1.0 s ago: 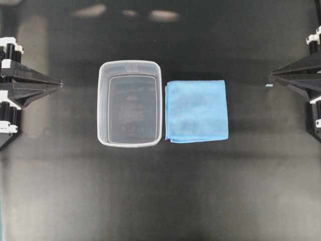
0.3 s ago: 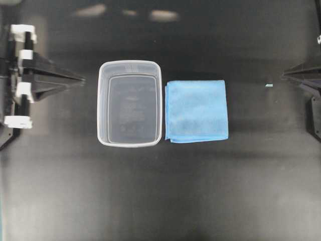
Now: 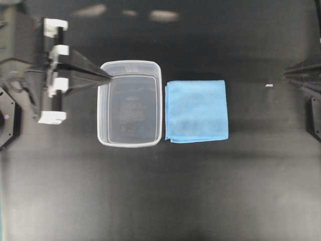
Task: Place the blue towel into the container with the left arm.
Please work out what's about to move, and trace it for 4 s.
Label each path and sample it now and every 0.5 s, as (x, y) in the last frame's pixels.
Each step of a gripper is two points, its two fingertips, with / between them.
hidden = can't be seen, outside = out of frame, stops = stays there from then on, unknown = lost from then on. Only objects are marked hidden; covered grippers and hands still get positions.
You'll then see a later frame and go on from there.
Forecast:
blue towel: (197, 111) (197, 111) (197, 111) (197, 111) (197, 111) (198, 112) (186, 92) (153, 88) (134, 98)
robot's left gripper: (109, 74)/(109, 78) (153, 65)/(154, 87) (191, 66)/(193, 105) (202, 84)/(204, 116) (197, 95)/(198, 124) (197, 110)/(197, 115) (200, 84)/(200, 89) (139, 83)/(139, 89) (132, 84)/(132, 91)
robot's right gripper: (290, 81)/(288, 67) (290, 98)/(285, 56) (299, 96)/(294, 54) (304, 92)/(299, 50) stops

